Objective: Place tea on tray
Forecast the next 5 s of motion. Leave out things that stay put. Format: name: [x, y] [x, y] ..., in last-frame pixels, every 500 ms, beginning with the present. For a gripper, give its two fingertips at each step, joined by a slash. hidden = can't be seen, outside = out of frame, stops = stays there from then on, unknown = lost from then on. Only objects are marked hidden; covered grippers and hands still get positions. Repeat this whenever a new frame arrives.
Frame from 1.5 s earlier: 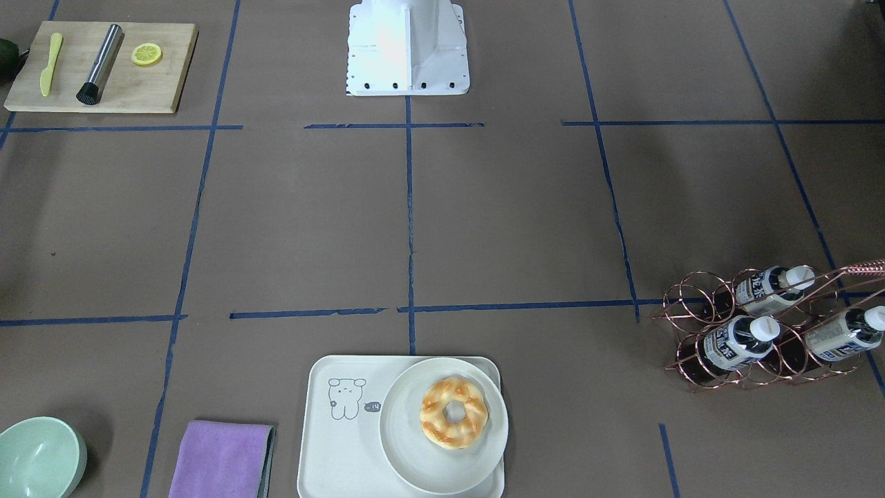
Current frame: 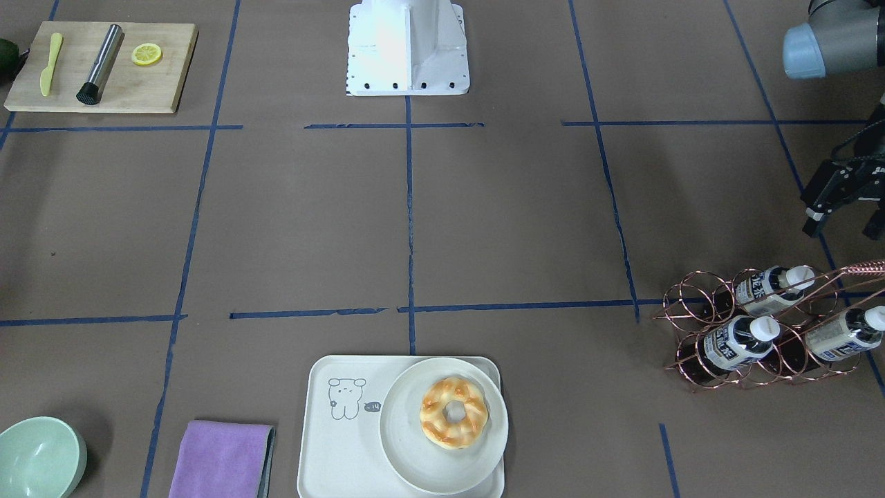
robot's left gripper: [865, 237]/[809, 235] [844, 252]/[794, 252] [816, 257]/[770, 257] [801, 265]/[757, 264] [810, 269]/[768, 268] [827, 276]/[784, 276] [830, 282]/[788, 284] [825, 284]/[789, 285] [818, 285]/[786, 287] stops

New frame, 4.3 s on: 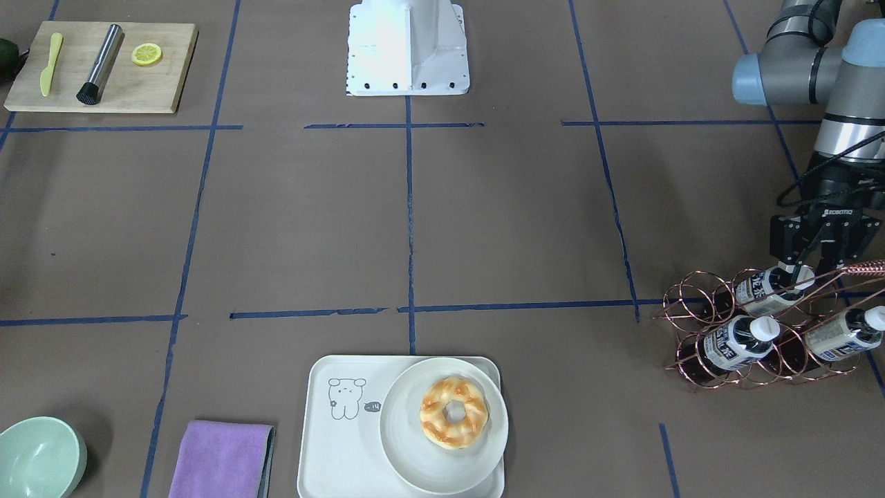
dark tea bottle with white cap: [761, 290] [761, 290] [763, 290] [772, 289] [781, 288] [789, 286] [795, 282] [802, 278] [806, 249] [811, 221] [769, 209]
robot's left gripper: [817, 286]/[784, 287] [816, 286]/[783, 288] [812, 288]/[787, 289] [808, 287]/[788, 288] [832, 288]/[811, 288] [861, 288]/[838, 288] [870, 285]/[846, 285] [874, 277]/[850, 276] outside/[869, 262] outside/[872, 213] outside/[866, 184]

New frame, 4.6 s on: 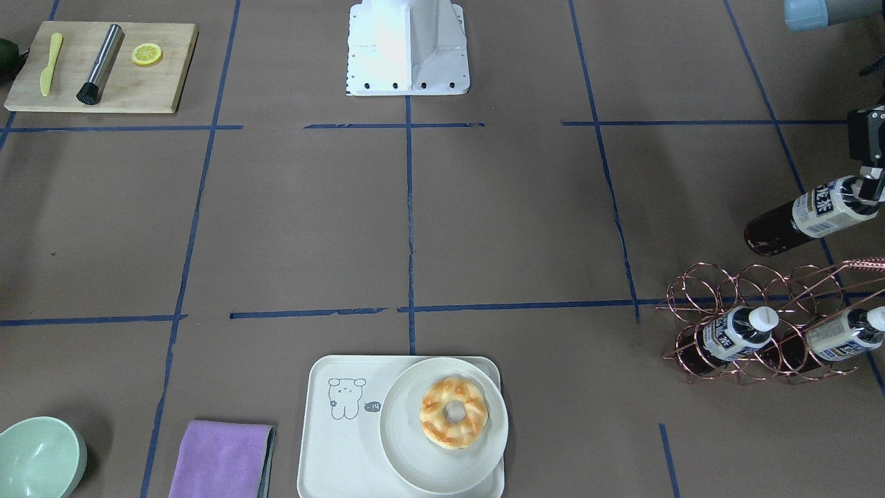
dark tea bottle with white cap: [812, 214] [757, 208] [702, 201] [640, 200] [549, 225] [458, 250] [428, 259] stops
robot's left gripper: outside/[870, 202] [878, 185]/[856, 183] [764, 180]/[740, 177] [618, 183]/[594, 181] [507, 207]/[483, 207] [451, 228]/[428, 230] [433, 235]/[411, 237] [439, 225]/[398, 229] [445, 178]/[380, 173] [517, 194]/[459, 190] [645, 195]/[591, 193]

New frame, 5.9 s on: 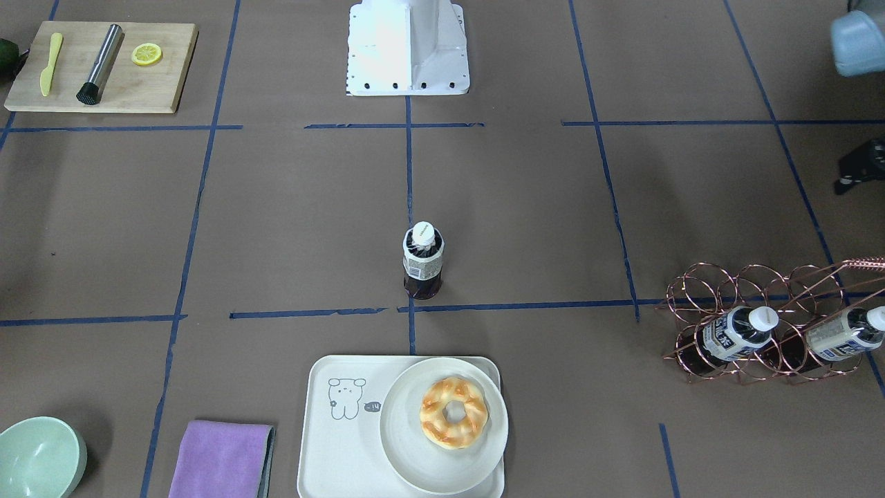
dark tea bottle with white cap: [423, 261] [423, 261] [423, 261] [423, 261] [423, 261] [423, 261] [420, 267] [416, 274] [411, 282] [384, 316] [342, 367]
robot's right gripper: outside outside [193, 188]/[134, 203] [351, 179]/[287, 187] [447, 205]/[381, 206] [453, 227]/[394, 227] [441, 234]/[399, 234] [436, 234]/[408, 235] [431, 240]/[409, 240] [376, 301]/[351, 302] [327, 369]/[301, 371]

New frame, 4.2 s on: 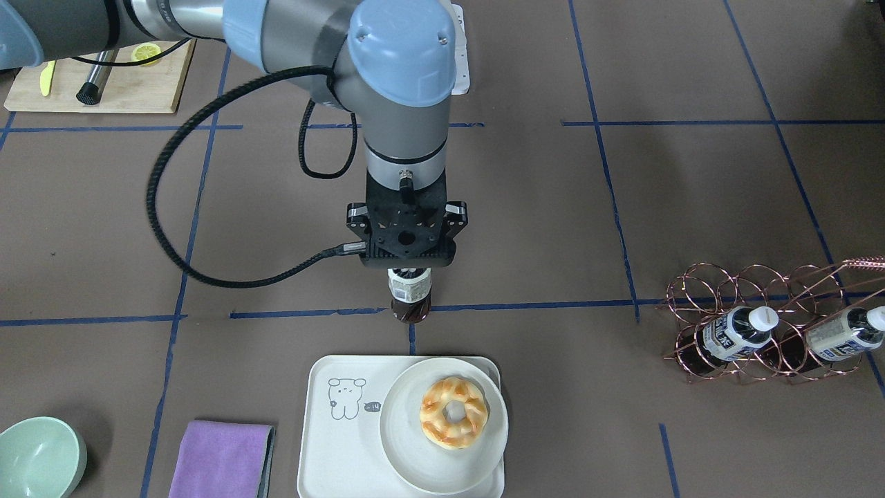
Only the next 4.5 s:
dark tea bottle with white cap: [409, 285] [368, 336] [328, 385] stops
robot's right gripper: [417, 255]/[394, 256] [352, 337]/[326, 339] [323, 373]/[298, 375] [332, 369]/[297, 372] [347, 369]/[270, 374] [199, 343]/[115, 357] outside outside outside outside

